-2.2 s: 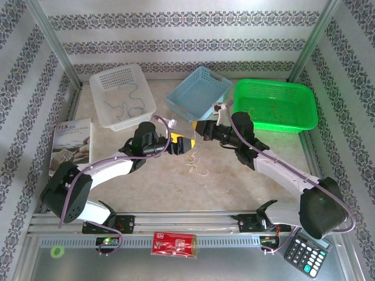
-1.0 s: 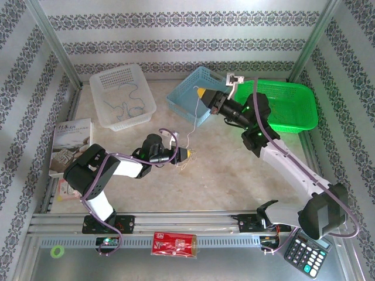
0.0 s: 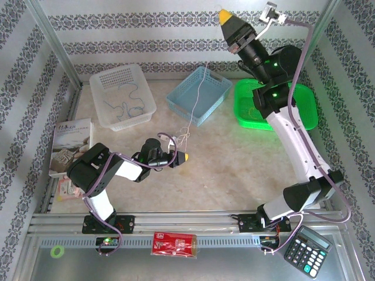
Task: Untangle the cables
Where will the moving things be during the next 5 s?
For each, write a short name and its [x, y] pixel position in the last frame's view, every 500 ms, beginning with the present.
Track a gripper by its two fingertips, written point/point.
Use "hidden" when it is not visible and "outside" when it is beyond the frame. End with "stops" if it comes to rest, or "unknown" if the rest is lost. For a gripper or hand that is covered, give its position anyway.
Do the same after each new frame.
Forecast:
white cable: [200, 88] [203, 85] [203, 82] [204, 81] [200, 84] [192, 93] [186, 101] [193, 95] [201, 88] [212, 80] [233, 66]
white cable: [183, 139] [187, 143] [184, 139] [189, 140] [193, 142] [188, 151] [181, 159] [183, 162] [186, 166] stops
yellow cable: [183, 168] [181, 169] [181, 169] [187, 158] [198, 132] [191, 140] [184, 151] [184, 158] [184, 164] [183, 168] [182, 170]
robot's left gripper: [187, 156]/[188, 156] [185, 161]/[185, 161] [186, 161]/[186, 161] [183, 156]/[188, 157] [179, 140]/[189, 145] [181, 122]/[194, 130] [191, 130]/[193, 132] [191, 143]/[192, 143] [187, 153]/[189, 153] [184, 156]/[189, 157] [184, 155]/[190, 157]
robot's right gripper: [222, 13]/[222, 13] outside outside outside [210, 14]/[210, 14] [194, 30]/[194, 30] [188, 26]/[188, 26] outside outside outside outside

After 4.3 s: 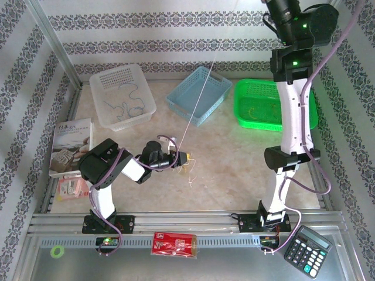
white cable: [204, 85] [226, 70] [246, 57] [238, 67] [226, 72] [214, 68] [202, 72] [195, 73] [194, 70] [196, 75] [196, 83]
yellow cable: [184, 167] [182, 170] [180, 172] stops
robot's left gripper: [185, 155]/[189, 156] [184, 156]/[189, 157] [183, 155]/[190, 157] [184, 147]/[192, 148] [183, 132]/[193, 134] [192, 103]/[205, 110] [198, 90]/[211, 101] [201, 103]/[201, 103] [192, 66]/[192, 67] [200, 57]/[201, 57] [200, 71]/[201, 71]
robot's right gripper: outside outside outside outside outside outside outside outside [219, 27]/[219, 27] [217, 48]/[217, 48] [210, 64]/[210, 64]

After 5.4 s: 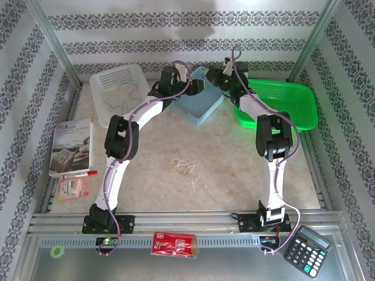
white cable: [194, 90] [193, 91] [194, 87] [195, 84] [196, 81] [197, 85] [198, 89] [198, 93] [198, 95] [196, 97] [196, 98]
robot's left gripper: [195, 83]/[203, 84] [190, 87]/[204, 87] [179, 89]/[196, 89] [183, 87]/[200, 86] [188, 84]/[202, 80] [184, 87]/[199, 86] [184, 93]/[200, 95] [184, 103]/[200, 110] [183, 104]/[199, 113] [184, 100]/[200, 108] [185, 100]/[201, 109]
robot's right gripper: [207, 73]/[207, 73] [210, 68]/[211, 68] [219, 67]/[220, 67] [236, 62]/[236, 62] [223, 58]/[223, 58] [200, 73]/[207, 78] [214, 61]/[223, 67] [217, 75]/[225, 81] [213, 78]/[219, 82] [204, 89]/[209, 92] [203, 93]/[208, 96]

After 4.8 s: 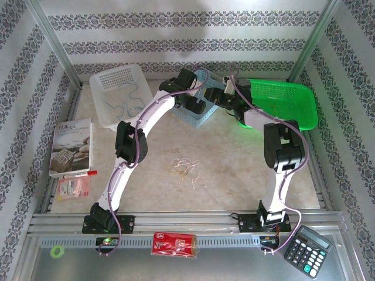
robot's left gripper: [184, 100]/[200, 109] [185, 99]/[201, 107] [186, 99]/[202, 107] [185, 98]/[201, 103] [185, 80]/[202, 80] [183, 76]/[199, 74] [183, 69]/[200, 67] [176, 79]/[194, 78] [163, 104]/[180, 103] [154, 131]/[170, 128] [147, 146]/[163, 142]
robot's right gripper: [204, 92]/[209, 95] [202, 87]/[206, 89] [212, 83]/[213, 84] [215, 82]/[215, 82] [211, 86]/[211, 86] [207, 81]/[212, 85] [206, 78]/[213, 82] [198, 76]/[206, 78] [193, 106]/[202, 107] [183, 152]/[192, 149] [178, 181]/[185, 177]

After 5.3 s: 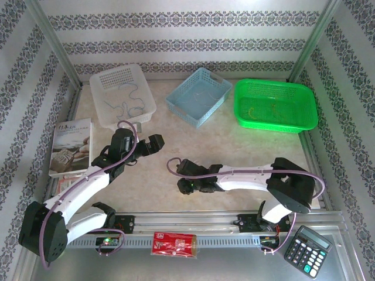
yellow cable: [178, 172] [176, 164] [174, 155] [177, 146] [203, 134] [229, 121] [247, 112] stops
robot's right gripper: [182, 186]/[187, 183] [178, 182]/[185, 179] [181, 177]/[181, 177] [178, 144]/[178, 144] [212, 118]/[213, 118] [255, 104]/[255, 104] [252, 102]/[259, 105] [242, 107]/[250, 110] [198, 159]/[207, 157] [188, 184]/[197, 181] [183, 181]/[189, 179]

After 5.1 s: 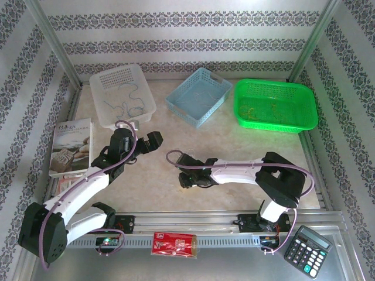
white cable: [184, 161] [188, 151] [198, 127] [182, 136] [179, 144] [180, 145] [179, 137] [177, 132] [177, 132] [176, 116] [176, 95]
robot's left gripper: [144, 140]/[160, 136] [144, 140]/[160, 135] [150, 139]/[165, 137] [157, 133]/[171, 132] [162, 127]/[176, 133] [171, 135]/[181, 141] [178, 131]/[178, 131] [176, 126]/[176, 126] [176, 126]/[176, 126] [177, 124]/[177, 124] [180, 123]/[181, 123]
robot's right gripper: [183, 181]/[189, 179] [185, 175]/[185, 175] [192, 137]/[192, 137] [186, 135]/[186, 135] [183, 143]/[183, 143] [181, 143]/[181, 143] [191, 149]/[192, 149] [196, 150]/[203, 150] [191, 135]/[199, 134] [180, 119]/[181, 118] [167, 91]/[167, 91]

